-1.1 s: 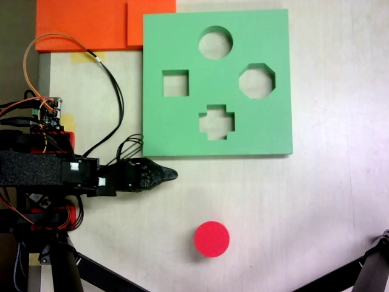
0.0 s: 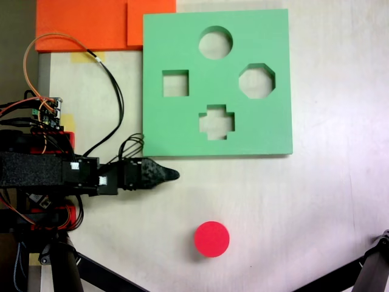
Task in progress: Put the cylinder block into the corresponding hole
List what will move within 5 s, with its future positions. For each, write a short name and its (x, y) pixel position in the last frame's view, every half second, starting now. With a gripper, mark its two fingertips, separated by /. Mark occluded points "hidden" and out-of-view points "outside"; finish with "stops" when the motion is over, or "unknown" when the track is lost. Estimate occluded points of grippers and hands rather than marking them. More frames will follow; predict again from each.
red cylinder block: (211, 238) (211, 238) (211, 238) (211, 238) (213, 239) (218, 239) (222, 234) (215, 175) (211, 87) (215, 27) (215, 31)
black robot gripper: (179, 175)/(179, 175) (182, 175)/(168, 220) (181, 188)/(151, 240) (195, 202)/(159, 251) (226, 215)/(190, 264) (239, 223)/(209, 268) (238, 218)/(218, 258) (224, 156)/(219, 199) (210, 66)/(226, 109) (206, 10)/(235, 44) (205, 14)/(233, 46)

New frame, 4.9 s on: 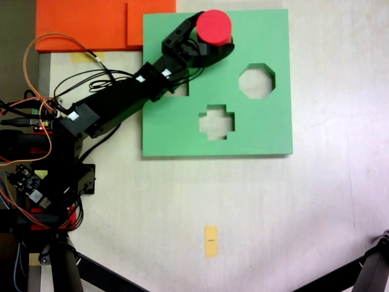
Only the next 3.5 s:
black robot gripper: (205, 13)/(233, 46) (207, 16)/(233, 47) (208, 17)/(235, 51) (202, 22)/(231, 70) (187, 30)/(212, 83) (206, 161)/(207, 161) (188, 171)/(188, 171) (177, 177)/(177, 177)

